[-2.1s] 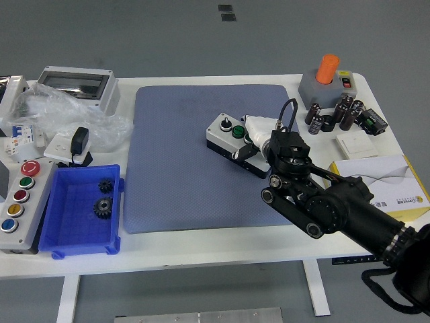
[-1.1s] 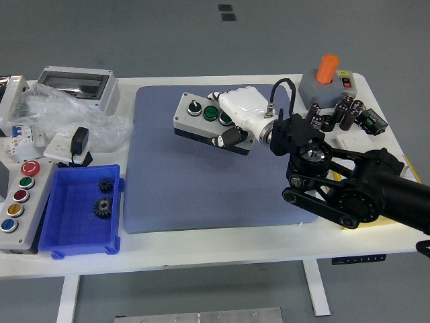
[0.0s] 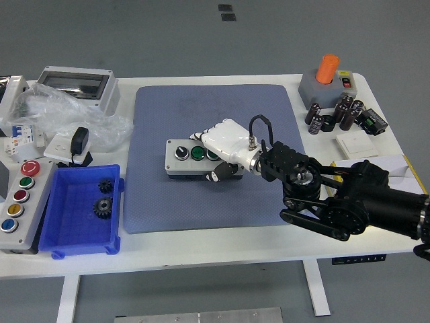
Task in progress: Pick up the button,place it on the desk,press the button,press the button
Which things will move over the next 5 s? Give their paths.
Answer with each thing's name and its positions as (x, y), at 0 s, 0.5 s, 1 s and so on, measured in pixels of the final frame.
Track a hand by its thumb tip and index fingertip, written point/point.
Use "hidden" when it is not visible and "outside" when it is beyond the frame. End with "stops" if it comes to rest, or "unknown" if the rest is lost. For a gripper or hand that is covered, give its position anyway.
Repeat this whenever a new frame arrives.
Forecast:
grey four-button control box: (204, 159) (210, 158) (210, 157) (210, 157) (211, 154) (211, 155) (211, 155) (212, 155) (213, 157) stops
white robot hand: (208, 177)/(191, 137) (213, 175)/(196, 136) (217, 171)/(197, 134) (222, 165)/(200, 131) (226, 159)/(206, 127) (234, 159)/(211, 124) (239, 160)/(213, 122) (239, 162)/(214, 125) (243, 169)/(218, 131) stops

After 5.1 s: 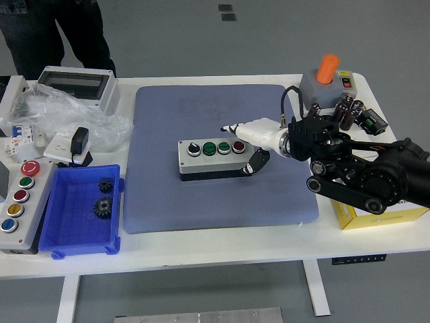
white robot hand: (243, 170)/(221, 129) (241, 171)/(220, 130) (242, 169)/(223, 128) (292, 144)/(279, 100) (274, 168)/(257, 138) (258, 155)/(241, 137) (259, 166)/(243, 146) (260, 161)/(242, 139) (260, 121)/(248, 89) (293, 94)/(295, 64) (331, 85)/(345, 66)
human hand on the left: outside outside outside (54, 40)/(46, 39) (68, 50)/(60, 47) (58, 40)/(52, 38) outside outside outside outside outside
human hand on the right: outside outside outside (214, 42)/(219, 39) (197, 53)/(204, 48) (179, 58)/(187, 53) (173, 62)/(179, 58) (145, 70)/(152, 67) outside outside outside

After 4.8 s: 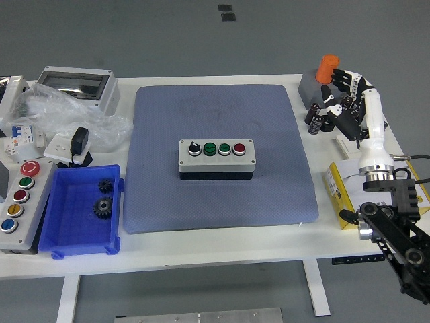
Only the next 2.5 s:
white robot hand: (325, 88)/(334, 71) (341, 79)/(361, 59) (383, 73)/(396, 59) (389, 82)/(395, 75) (376, 91)/(376, 87) (357, 92)/(359, 86)

